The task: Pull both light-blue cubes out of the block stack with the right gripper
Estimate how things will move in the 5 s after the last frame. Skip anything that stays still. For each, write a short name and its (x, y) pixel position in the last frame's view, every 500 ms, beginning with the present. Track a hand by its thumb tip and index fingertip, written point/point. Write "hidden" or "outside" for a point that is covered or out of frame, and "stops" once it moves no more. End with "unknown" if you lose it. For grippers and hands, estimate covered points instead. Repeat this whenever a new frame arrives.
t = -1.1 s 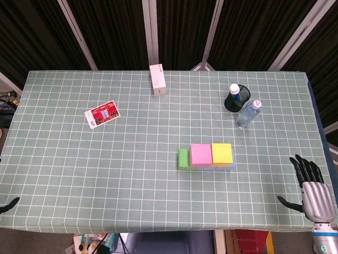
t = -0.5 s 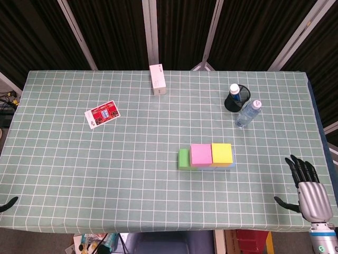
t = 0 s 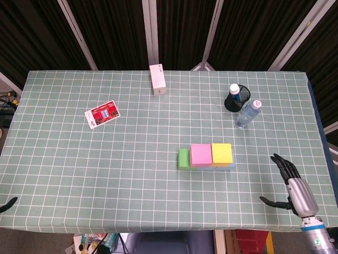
light-blue cube: (226, 159) (226, 159) (226, 159) (226, 159) (225, 158) (227, 156) (246, 146) (275, 136) (270, 155) (264, 167) (261, 169)
yellow cube: (222, 155) (222, 155) (222, 155) (222, 155) (221, 154) (221, 152) (225, 145) stops
left robot hand: (17, 197)/(0, 160) (16, 198)/(0, 160) (13, 198)/(0, 160) (13, 198)/(0, 160) (13, 198)/(0, 160) (13, 198)/(0, 160) (12, 198)/(0, 160) (12, 198)/(0, 160) (10, 199)/(0, 161) stops
right robot hand: (260, 197)/(271, 157) (241, 188)/(249, 149) (228, 178)/(234, 141) (219, 174)/(225, 138) (217, 168)/(222, 139) (219, 165)/(226, 142) (237, 154)/(243, 135) (263, 142)/(274, 124) (260, 161)/(268, 141) (260, 173)/(268, 144) (257, 177)/(269, 142)

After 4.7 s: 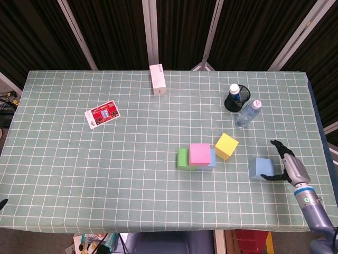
light-blue cube: (206, 159) (206, 159) (206, 159) (206, 159) (206, 159) (206, 159) (205, 161) (206, 158) (234, 139) (250, 137) (254, 142)
yellow cube: (226, 146) (226, 146) (226, 146) (226, 146) (225, 145) (221, 140) (214, 135) (212, 134) (222, 130) (231, 126) (232, 125)
pink cube: (200, 155) (200, 155) (200, 155) (200, 155) (200, 155) (200, 155) (199, 156) (195, 151) (179, 128) (174, 120) (174, 120)
right robot hand: (261, 175)/(271, 141) (255, 178)/(268, 142) (243, 188)/(255, 149) (230, 196)/(239, 157) (224, 192)/(231, 157) (217, 182)/(224, 150) (207, 173)/(211, 145) (204, 168)/(209, 145) (229, 147)/(240, 129) (246, 144)/(257, 126) (250, 151)/(262, 123)

